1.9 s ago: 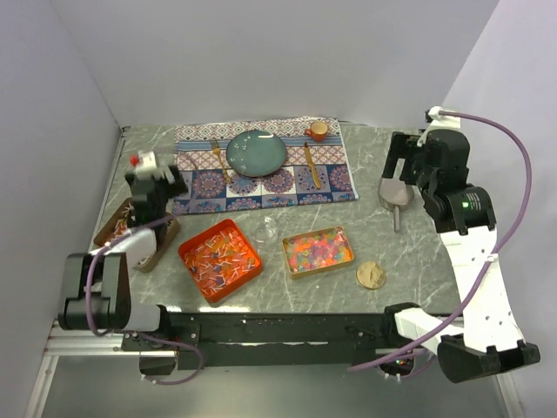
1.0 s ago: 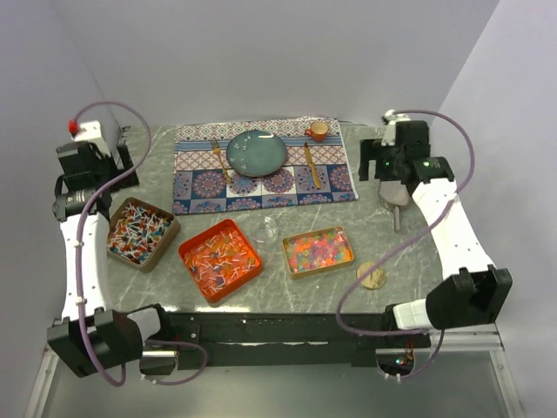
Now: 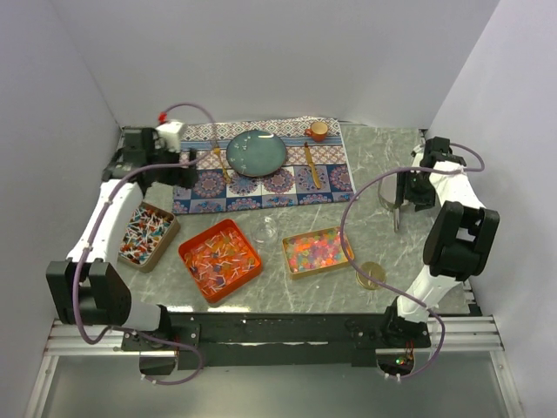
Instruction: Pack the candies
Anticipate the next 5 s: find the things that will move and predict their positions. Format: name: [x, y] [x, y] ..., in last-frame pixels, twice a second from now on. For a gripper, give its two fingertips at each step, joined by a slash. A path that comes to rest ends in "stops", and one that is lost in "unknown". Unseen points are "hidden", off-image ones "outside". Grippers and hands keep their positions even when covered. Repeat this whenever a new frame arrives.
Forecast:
clear round jar: [265, 232] [265, 232] [265, 232] [265, 232] [265, 232] [287, 247] [304, 282] [306, 292] stops
robot's left gripper: [172, 171]/[199, 178] [204, 170]/[228, 180] [256, 194]/[275, 208] [249, 204]/[267, 218] [254, 220]/[257, 222] [280, 217]/[280, 217] [306, 268]/[306, 268] [309, 275]/[309, 277] [323, 237]/[327, 262] [244, 227]/[247, 232] [243, 252]/[243, 252]
robot's right gripper: [395, 207]/[414, 209] [390, 209]/[404, 211] [387, 208]/[407, 212] [388, 208]/[409, 212] [388, 208]/[411, 212] [389, 208]/[412, 212] [394, 205]/[417, 208] [398, 197]/[422, 203] stops

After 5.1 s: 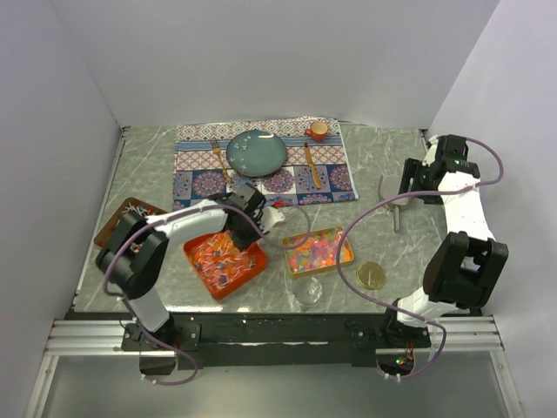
orange tray of lollipops: [225, 259] [257, 238] [264, 236] [264, 236] [264, 236] [264, 236] [265, 236] [270, 235] stops
yellow tray of colorful candies: [318, 252] [331, 248] [336, 247] [336, 247] stops
brown tray of lollipops: [137, 233] [137, 233] [137, 233] [137, 233] [139, 234] [159, 236] [193, 230] [193, 239] stops
metal scoop: [395, 198] [395, 198] [395, 198] [395, 198] [395, 198] [395, 198] [395, 198] [395, 198] [395, 198] [394, 200] [380, 208]
portion of colorful candies: [313, 253] [327, 247] [332, 246] [332, 246] stops
robot's left gripper: [247, 248]/[247, 248] [277, 220]/[277, 220] [266, 187]/[277, 201] [159, 215]/[177, 221] [166, 235]/[168, 236] [191, 233]/[191, 233] [225, 226]/[225, 226] [217, 233]/[237, 234] [214, 213]/[235, 213] [217, 187]/[238, 188] [229, 175]/[248, 176]
robot's right gripper: [400, 196]/[424, 201] [400, 197]/[425, 203] [400, 199]/[425, 204] [401, 197]/[426, 202] [401, 194]/[426, 199] [400, 194]/[425, 199] [403, 202]/[427, 206] [391, 214]/[415, 216] [388, 219]/[408, 220] [395, 214]/[400, 214] [404, 205]/[408, 203]

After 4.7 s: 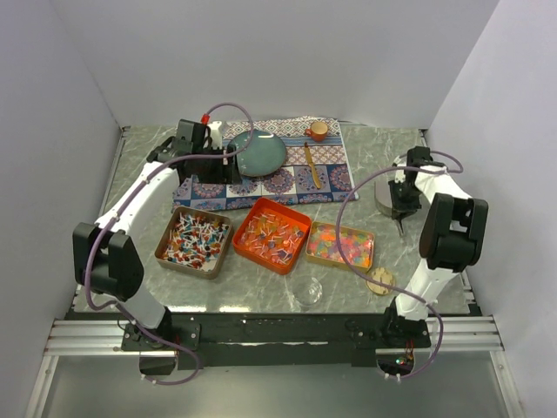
yellow tray of colorful candies: [340, 246] [340, 246] [340, 246] [340, 246] [340, 246] [340, 246] [340, 246] [339, 247] [336, 249] [332, 250] [326, 252]
metal scoop: [393, 202] [369, 213] [345, 218] [333, 205] [349, 220] [361, 233] [370, 243] [365, 248] [353, 248] [342, 250] [336, 253]
portion of colorful candies: [336, 246] [336, 246] [336, 246] [336, 246] [336, 246] [336, 246] [336, 246] [332, 245] [325, 245] [321, 245] [314, 246]
robot's left gripper: [222, 181]/[242, 181] [237, 176]/[253, 176] [284, 190]/[294, 190] [299, 200]/[308, 200] [288, 182]/[298, 181] [251, 184]/[262, 181] [248, 195]/[259, 192] [250, 228]/[257, 227] [266, 244]/[267, 243] [274, 241]/[274, 241] [274, 238]/[275, 238]
robot's right gripper: [394, 218]/[400, 218] [404, 209]/[407, 203] [371, 224]/[372, 218] [353, 207]/[355, 201] [358, 216]/[359, 209] [385, 236]/[384, 229] [390, 242]/[389, 236] [383, 244]/[383, 238] [369, 247]/[369, 241] [359, 254]/[360, 249] [350, 259]/[352, 253]

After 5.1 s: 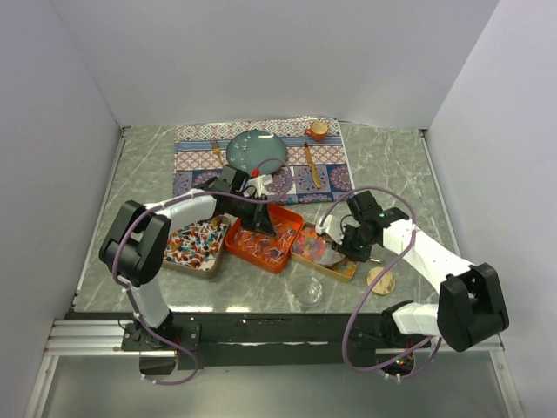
metal scoop: [335, 253] [332, 254] [331, 254] [330, 254] [329, 254] [327, 251] [327, 251] [327, 251] [326, 250] [327, 244] [328, 244]
robot's left gripper: [275, 235]/[276, 235] [275, 235]/[276, 235] [274, 234]/[274, 234] [273, 222]/[273, 222] [285, 219]/[286, 219] [303, 228]/[303, 228] [305, 228]/[305, 228] [308, 227]/[308, 227] [311, 227]/[311, 227] [311, 224]/[311, 224] [300, 219]/[300, 219]
robot's right gripper: [350, 259]/[351, 254] [346, 263]/[349, 257] [347, 263]/[348, 259] [346, 263]/[347, 259] [345, 263]/[346, 258] [344, 260]/[345, 255] [342, 258]/[344, 253] [343, 256]/[345, 250] [344, 256]/[345, 250] [345, 247]/[346, 241] [346, 248]/[347, 243]

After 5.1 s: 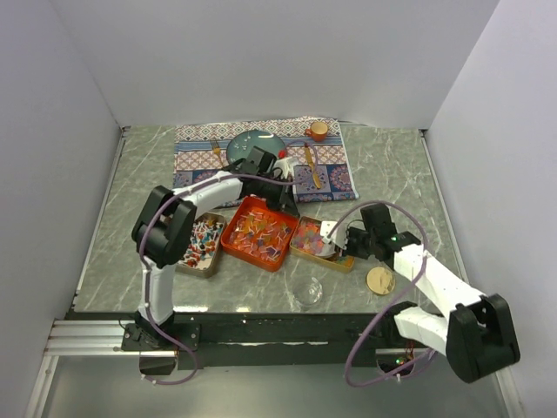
metal scoop: [328, 244] [327, 236] [328, 237] [328, 238] [330, 246] [328, 246] [326, 239] [326, 238] [326, 220] [328, 220] [330, 258]
portion of colorful candies: [311, 238] [316, 231] [317, 232] [316, 233] [316, 238] [315, 239] [317, 233] [314, 230] [317, 214] [329, 223] [334, 264]
robot's left gripper: [300, 217]/[300, 217] [303, 239]/[303, 239] [305, 222]/[305, 222] [299, 216]/[299, 216] [296, 216]/[296, 216] [294, 206]/[294, 206] [296, 205]/[296, 205] [293, 201]/[293, 201] [267, 162]/[276, 166] [261, 162]/[273, 167] [242, 149]/[258, 154]
robot's right gripper: [346, 248]/[346, 243] [344, 241]/[345, 236] [343, 244]/[345, 239] [344, 244]/[346, 239] [347, 252]/[349, 246] [344, 253]/[346, 248] [344, 249]/[346, 243] [342, 245]/[344, 240] [342, 234]/[346, 229] [344, 227]/[347, 222] [351, 261]/[352, 255]

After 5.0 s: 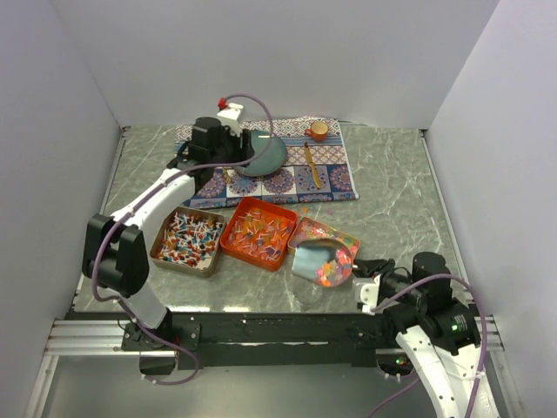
metal scoop: [330, 263] [337, 288] [340, 281] [342, 273] [333, 221] [315, 199] [308, 197] [302, 196] [301, 192] [299, 188] [292, 173]
portion of colorful candies: [334, 268] [334, 293] [311, 293] [305, 295] stops
robot's left gripper: [238, 147]/[254, 152] [223, 151]/[240, 155] [225, 150]/[241, 153] [228, 150]/[246, 154] [258, 176]/[270, 176] [285, 194]/[293, 193] [288, 184]/[288, 184] [286, 185]/[286, 185] [282, 184]/[282, 184] [282, 185]/[282, 185] [225, 138]/[234, 135]
robot's right gripper: [351, 267]/[352, 261] [359, 287]/[358, 281] [362, 281]/[361, 275] [367, 274]/[365, 269] [354, 223]/[356, 217] [329, 203]/[331, 197] [325, 209]/[328, 203] [321, 216]/[327, 206] [319, 220]/[325, 207] [319, 216]/[321, 212] [313, 190]/[315, 184]

